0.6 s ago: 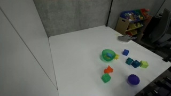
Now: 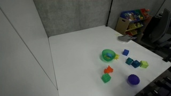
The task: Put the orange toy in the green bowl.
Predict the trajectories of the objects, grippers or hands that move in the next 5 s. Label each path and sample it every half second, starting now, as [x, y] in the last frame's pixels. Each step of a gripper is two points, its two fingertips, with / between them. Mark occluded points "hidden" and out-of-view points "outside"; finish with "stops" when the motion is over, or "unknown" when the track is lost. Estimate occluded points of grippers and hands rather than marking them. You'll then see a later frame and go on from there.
gripper: outside/[170, 52] outside/[167, 48] outside/[160, 40] [159, 34]/[146, 36] [138, 42]/[127, 43] [124, 49]/[114, 49] [121, 56]/[111, 56] [117, 60]/[109, 61] [116, 64]/[108, 65] [115, 68]/[107, 69] [112, 69]/[108, 70]

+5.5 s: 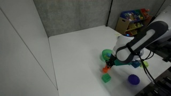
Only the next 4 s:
orange toy: [106, 69] [103, 56] [106, 47] [108, 46] [107, 48] [106, 53] stops
gripper: [110, 68]/[108, 68] [106, 55]/[104, 55] [109, 45]/[107, 45] [112, 46]/[110, 45] [111, 48]/[109, 47] [112, 48]/[107, 47] [115, 42]/[107, 41] [126, 38]/[117, 36] [143, 32]/[133, 32]

